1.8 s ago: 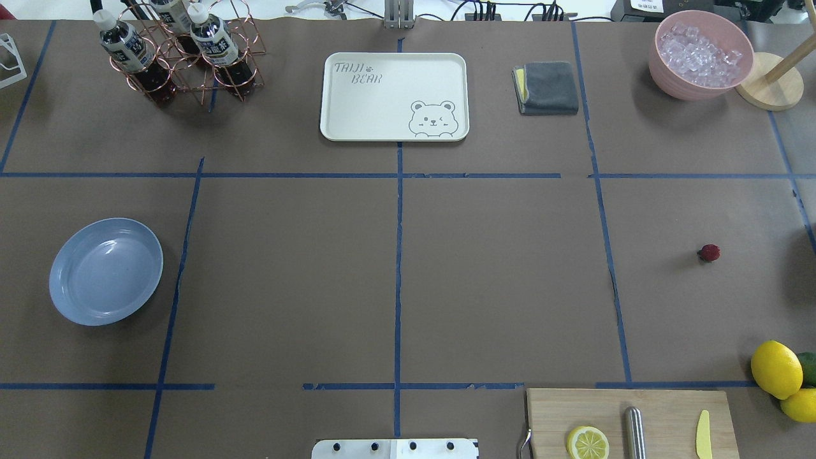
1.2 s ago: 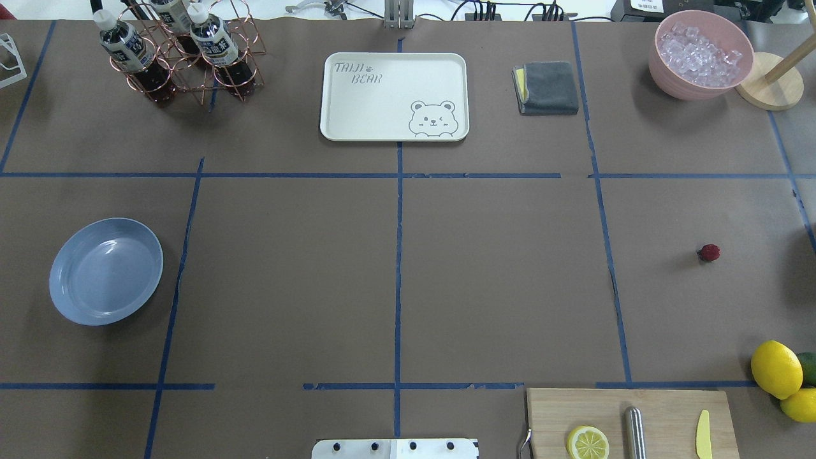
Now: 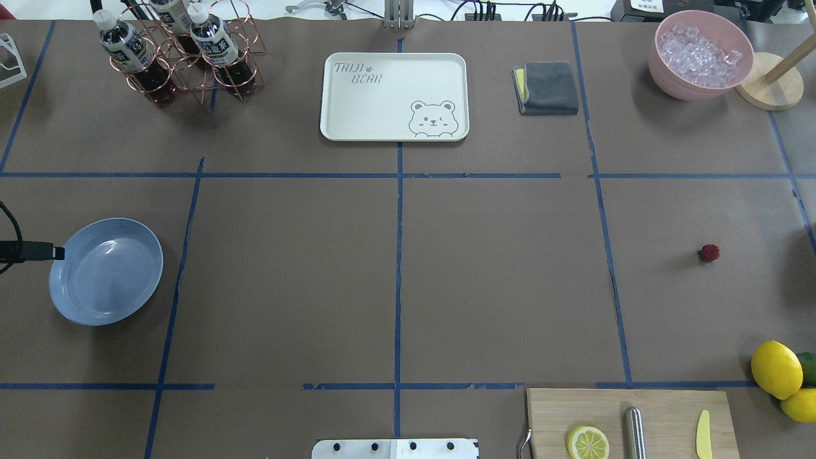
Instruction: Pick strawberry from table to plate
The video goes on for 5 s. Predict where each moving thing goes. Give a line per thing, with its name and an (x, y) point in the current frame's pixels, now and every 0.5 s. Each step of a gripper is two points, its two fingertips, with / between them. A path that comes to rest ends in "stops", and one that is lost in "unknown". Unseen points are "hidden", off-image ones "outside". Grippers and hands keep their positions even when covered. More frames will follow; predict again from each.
blue plate: (106, 272) (106, 272) (106, 272) (106, 272) (106, 272) (109, 270) (112, 233) (168, 173) (284, 164) (373, 226) (401, 256)
robot's left gripper: (19, 255)/(62, 254) (42, 256)/(79, 256) (50, 258)/(80, 258) (54, 260)/(76, 260) (55, 261)/(74, 261) (64, 261)/(68, 261) (54, 238)/(57, 238) (99, 146)/(101, 146) (233, 172)/(235, 171) (334, 255)/(336, 254) (346, 278)/(353, 274)

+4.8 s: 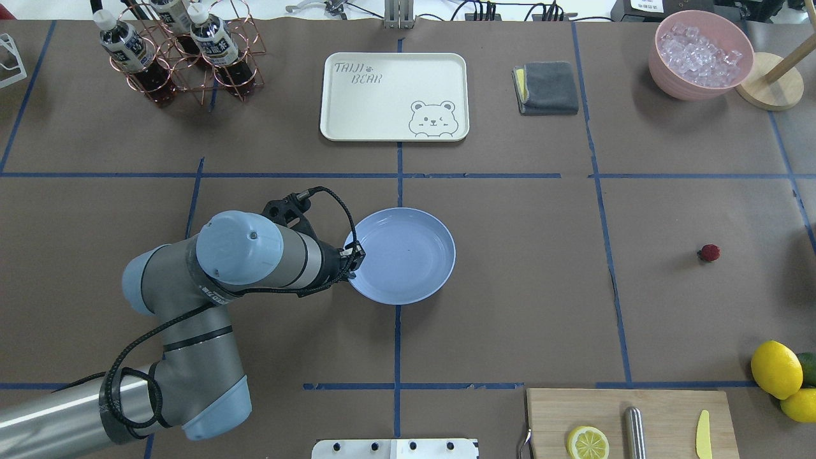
robot's left gripper: (348, 275)/(350, 274) (329, 278)/(356, 263) (287, 240)/(333, 220) (241, 190)/(292, 171) (233, 183)/(285, 164) stops
robot's right gripper: outside outside outside (742, 199)/(787, 200) (712, 230)/(756, 229) (699, 242)/(743, 240) (696, 246)/(734, 244) (695, 252)/(724, 249) (689, 252)/(716, 249) (689, 252)/(716, 249) (696, 251)/(713, 249)

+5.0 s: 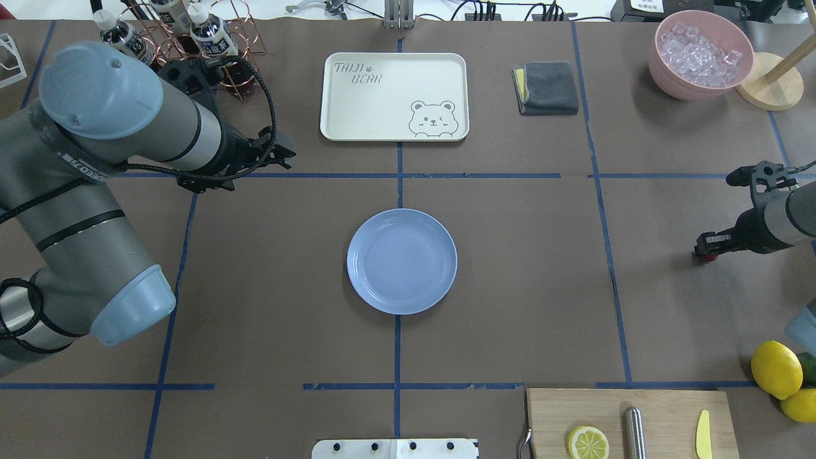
red strawberry: (708, 254) (689, 220) (611, 176) (517, 180) (438, 210) (409, 240) (401, 258) stops
robot's left gripper: (234, 183)/(285, 164) (230, 179)/(282, 161) (192, 153)/(247, 145) (113, 131)/(170, 135) (24, 129)/(82, 142) outside/(40, 144) outside/(38, 146) outside/(37, 146) outside/(36, 145) outside/(36, 148) outside/(21, 146)
robot's right gripper: (695, 251)/(713, 250) (690, 225)/(705, 224) (603, 165)/(619, 166) (497, 174)/(515, 175) (427, 208)/(443, 207) (399, 239)/(415, 238) (394, 254)/(410, 252) (389, 257)/(410, 255) (387, 232)/(434, 230) (521, 162)/(574, 156) (685, 143)/(738, 131)

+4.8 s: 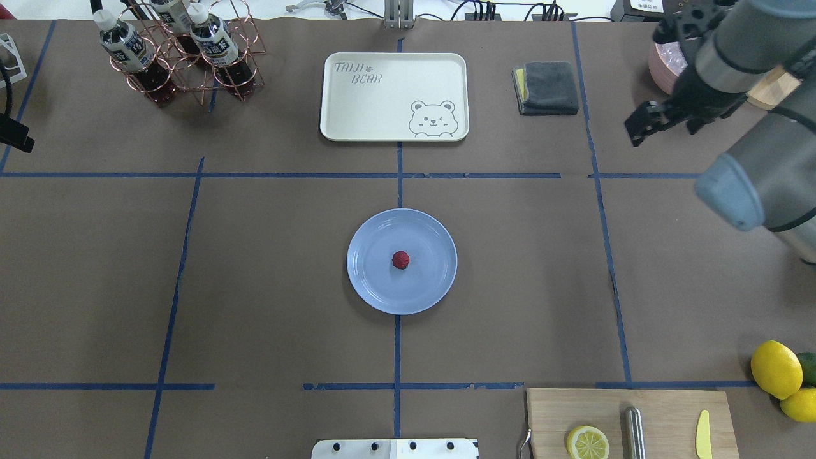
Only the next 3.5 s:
robot's left gripper: outside/(28, 146) outside outside outside outside outside outside outside
robot's right gripper: (630, 143)/(683, 132) (765, 156)/(814, 147) outside outside outside outside stops

